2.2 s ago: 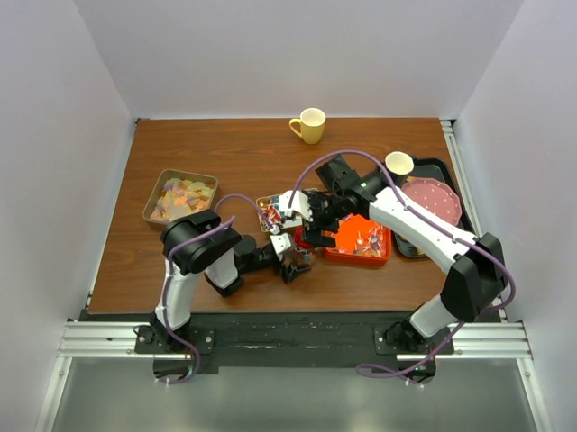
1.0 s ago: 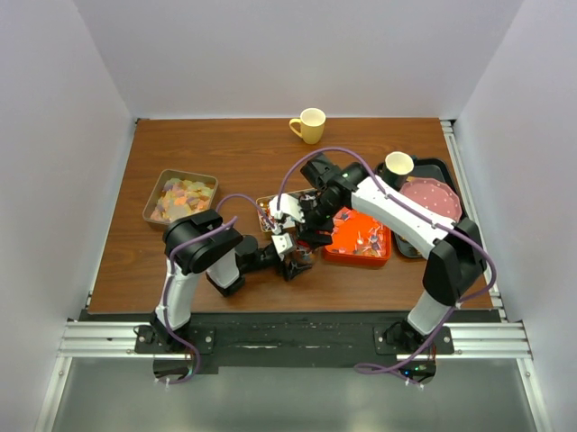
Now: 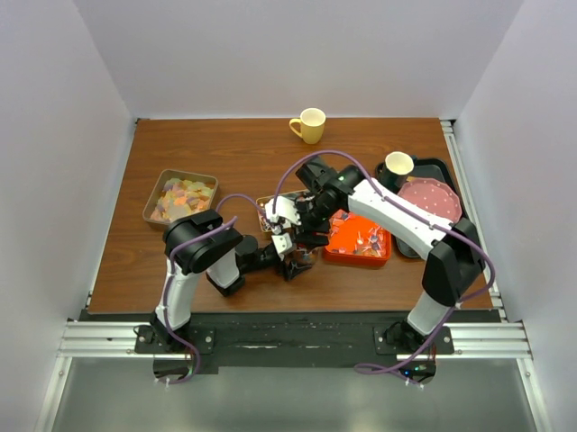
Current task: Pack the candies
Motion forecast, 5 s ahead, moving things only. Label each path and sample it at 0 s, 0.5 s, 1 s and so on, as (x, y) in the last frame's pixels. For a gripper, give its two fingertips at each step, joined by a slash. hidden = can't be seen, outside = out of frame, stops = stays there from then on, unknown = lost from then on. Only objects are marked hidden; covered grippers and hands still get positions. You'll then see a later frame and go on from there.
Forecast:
robot's right gripper: (308, 248)/(303, 228) (314, 254)/(309, 230) (339, 255)/(337, 226) (316, 247)/(306, 219) (317, 254)/(304, 227) (337, 267)/(325, 239) (325, 244)/(315, 215) (316, 252)/(304, 226) (334, 262)/(323, 235) (325, 240)/(316, 212) (314, 248)/(303, 221)

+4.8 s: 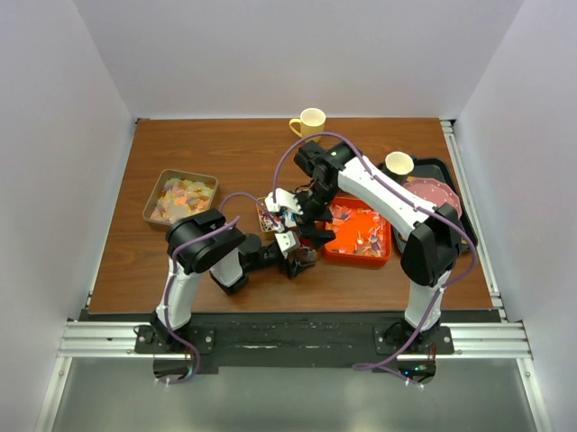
robot's right gripper: (314, 248)/(304, 221) (319, 251)/(308, 225) (332, 251)/(323, 224) (317, 241)/(309, 215) (314, 246)/(305, 221) (323, 249)/(315, 224) (327, 236)/(321, 209) (305, 237)/(297, 212) (317, 245)/(308, 220) (340, 249)/(333, 223) (322, 227)/(309, 200)

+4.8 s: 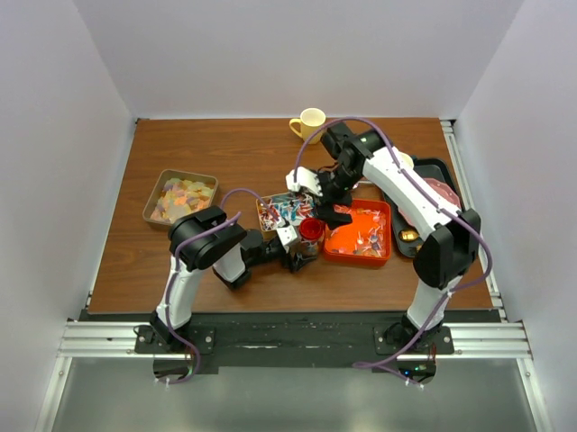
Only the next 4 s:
glass candy jar with red lid: (311, 238) (310, 238) (310, 239) (312, 238) (313, 239) (315, 242) (316, 244) stops
robot's left gripper: (306, 235)/(315, 255) (306, 235)/(315, 255) (306, 235)/(315, 255) (308, 234)/(317, 254) (309, 235)/(317, 255) (310, 236)/(318, 257) (291, 243)/(302, 267) (262, 197)/(281, 218) (203, 149)/(233, 161)
robot's right gripper: (330, 229)/(323, 201) (315, 234)/(297, 209) (317, 248)/(299, 225) (324, 245)/(307, 221) (322, 245)/(310, 222) (315, 242)/(311, 223) (319, 254)/(317, 228) (321, 205)/(336, 181) (374, 196)/(405, 181)

